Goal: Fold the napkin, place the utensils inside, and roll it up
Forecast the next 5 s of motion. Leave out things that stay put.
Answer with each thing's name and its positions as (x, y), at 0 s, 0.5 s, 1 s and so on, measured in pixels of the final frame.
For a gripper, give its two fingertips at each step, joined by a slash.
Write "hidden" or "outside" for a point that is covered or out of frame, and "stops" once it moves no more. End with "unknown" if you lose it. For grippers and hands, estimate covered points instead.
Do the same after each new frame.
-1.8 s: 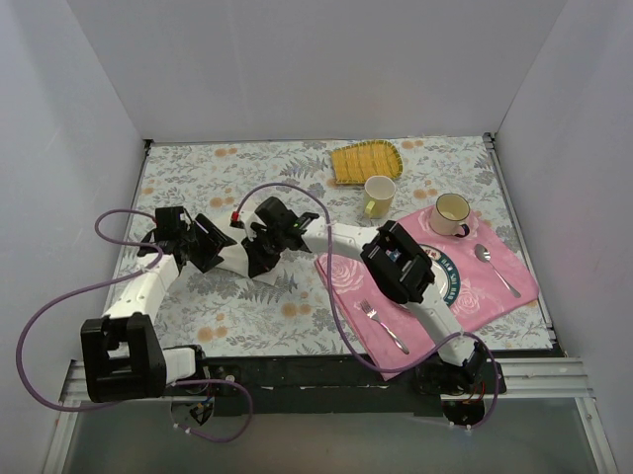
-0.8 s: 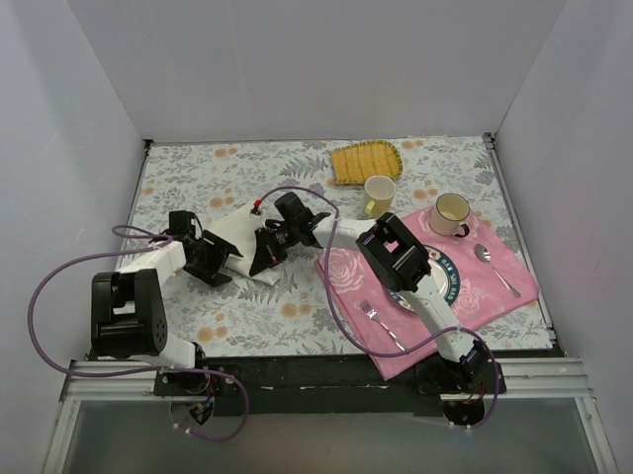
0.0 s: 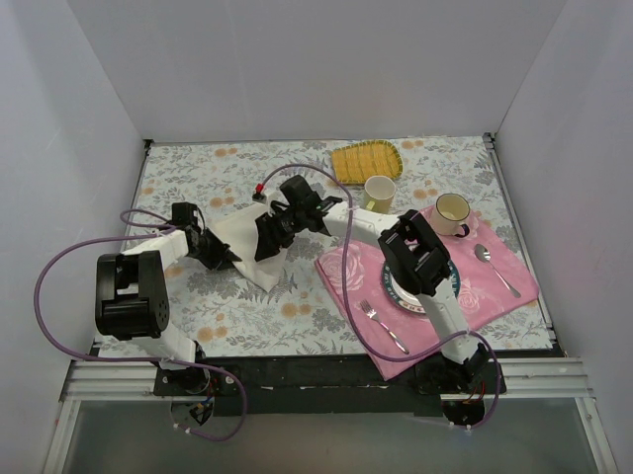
robot's left gripper: (237, 263)/(239, 260) (238, 265)/(240, 262) (236, 265)/(238, 262) (235, 268)/(236, 264) (234, 268)/(236, 265) (234, 270)/(235, 267) (231, 268)/(234, 263) (219, 261)/(232, 243) (232, 263)/(237, 255) (238, 259)/(241, 254) (238, 261)/(239, 258)
robot's right gripper: (255, 260)/(262, 253) (264, 258)/(269, 250) (278, 255)/(280, 252) (275, 260)/(286, 248) (239, 277)/(247, 252) (250, 284)/(256, 264) (249, 274)/(249, 274) (248, 277)/(248, 277) (254, 279)/(254, 279) (254, 278)/(254, 278) (250, 273)/(257, 272)

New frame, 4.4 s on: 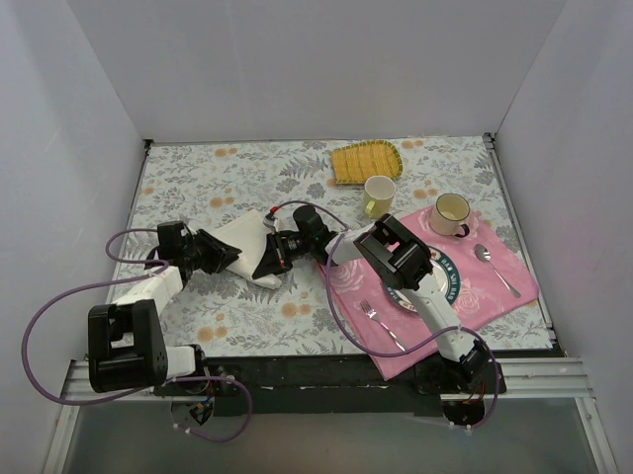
robot's left gripper: (237, 255)/(240, 250) (238, 262)/(239, 258) (238, 261)/(240, 258) (238, 261)/(239, 258) (238, 261)/(239, 258) (221, 248)/(228, 239) (204, 258)/(213, 245) (214, 275)/(219, 266) (220, 249)/(221, 247) (217, 255)/(218, 254) (211, 255)/(212, 254)
robot's right gripper: (254, 278)/(254, 278) (253, 278)/(256, 278) (260, 259)/(270, 246) (257, 281)/(264, 263) (257, 298)/(262, 271) (253, 278)/(265, 253) (266, 223)/(278, 213) (263, 242)/(264, 240) (266, 246)/(266, 246) (272, 245)/(272, 245) (278, 248)/(278, 248)

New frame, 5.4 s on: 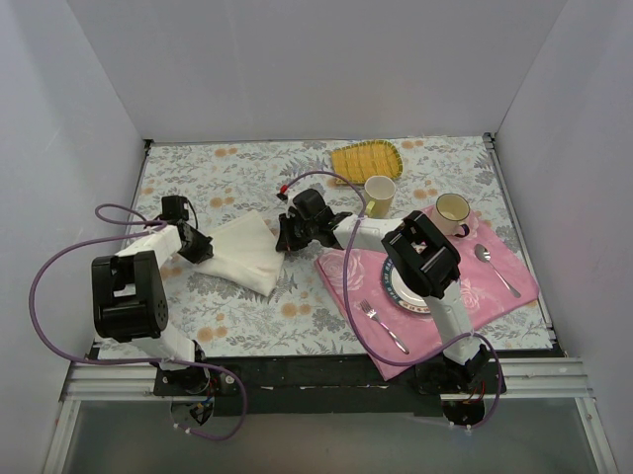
white cloth napkin: (243, 254) (243, 254) (243, 254) (243, 254) (243, 254) (244, 254) (248, 255) (258, 258) (263, 259) stops
robot's left gripper: (208, 256)/(209, 254) (203, 259)/(204, 258) (194, 251)/(196, 248) (199, 257)/(205, 247) (210, 274)/(217, 261) (219, 282)/(225, 269) (214, 274)/(221, 258) (214, 265)/(222, 250) (235, 237)/(237, 234) (242, 248)/(243, 247) (231, 250)/(232, 249)
robot's right gripper: (279, 248)/(279, 248) (279, 248)/(279, 248) (276, 249)/(278, 248) (267, 255)/(281, 240) (258, 287)/(267, 268) (259, 291)/(265, 274) (268, 255)/(272, 250) (290, 263)/(295, 261) (285, 260)/(291, 258) (286, 244)/(291, 242) (289, 243)/(293, 242)

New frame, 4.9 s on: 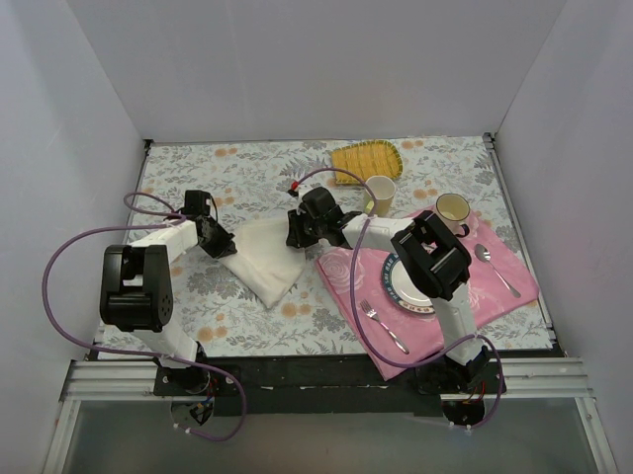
robot's left gripper: (233, 251)/(234, 250) (228, 250)/(229, 248) (225, 249)/(227, 247) (214, 228)/(223, 216) (212, 256)/(221, 239) (223, 270)/(231, 253) (230, 284)/(240, 263) (235, 283)/(245, 263) (239, 272)/(243, 264) (239, 270)/(241, 266) (237, 271)/(239, 267)
robot's right gripper: (289, 243)/(293, 242) (289, 243)/(293, 242) (288, 243)/(292, 242) (280, 247)/(297, 230) (244, 301)/(254, 273) (259, 301)/(268, 279) (266, 289)/(268, 284) (267, 289)/(268, 286) (267, 289)/(268, 287) (264, 290)/(274, 275) (248, 293)/(259, 267)

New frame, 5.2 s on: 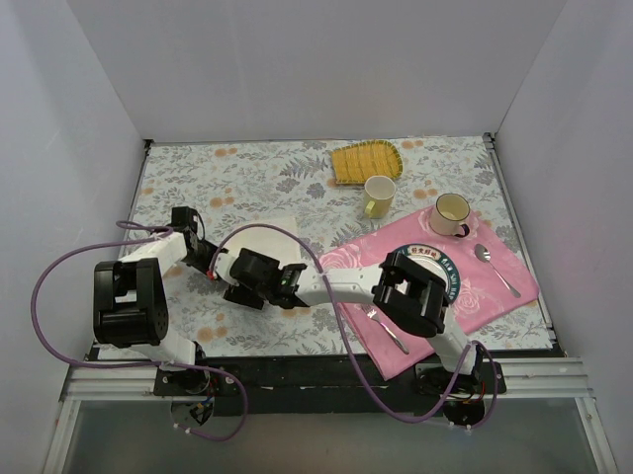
robot's left gripper: (237, 273)/(239, 269) (237, 275)/(239, 271) (236, 274)/(238, 270) (219, 264)/(233, 245) (203, 259)/(218, 238) (214, 273)/(228, 253) (242, 269)/(243, 267) (246, 265)/(246, 264) (249, 261)/(250, 260) stops
robot's right gripper: (250, 292)/(259, 266) (248, 287)/(254, 268) (252, 277)/(252, 277) (246, 276)/(247, 275) (248, 283)/(249, 282) (257, 281)/(257, 281) (258, 280)/(259, 280) (261, 279)/(261, 280) (257, 276)/(263, 276) (263, 276)/(276, 259) (266, 274)/(270, 265)

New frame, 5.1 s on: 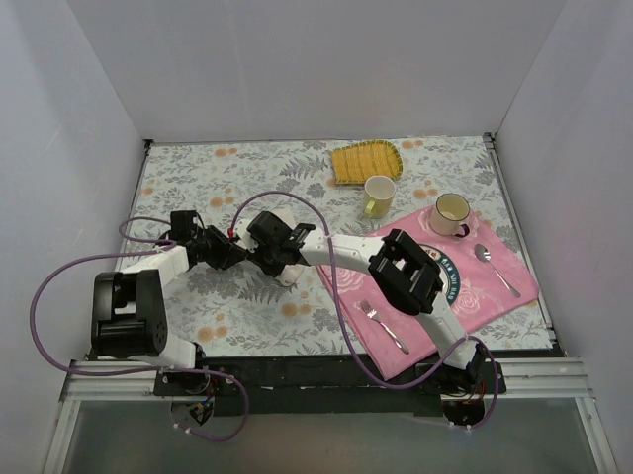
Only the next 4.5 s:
white cloth napkin: (271, 248) (266, 252) (268, 257) (269, 262) (272, 262) (272, 260) (268, 260) (263, 260) (259, 262) (265, 269)
robot's left gripper: (243, 257)/(247, 251) (233, 257)/(241, 244) (249, 256)/(250, 252) (252, 255)/(253, 253) (254, 252)/(255, 250) (256, 251)/(257, 249) (256, 252)/(257, 250) (253, 252)/(255, 248) (223, 226)/(233, 213) (247, 262)/(250, 256)
robot's right gripper: (267, 271)/(269, 267) (261, 274)/(264, 273) (265, 281)/(266, 282) (264, 281)/(268, 283) (257, 279)/(271, 270) (273, 276)/(287, 259) (269, 283)/(279, 261) (269, 275)/(271, 271) (261, 280)/(263, 278) (264, 288)/(266, 289)

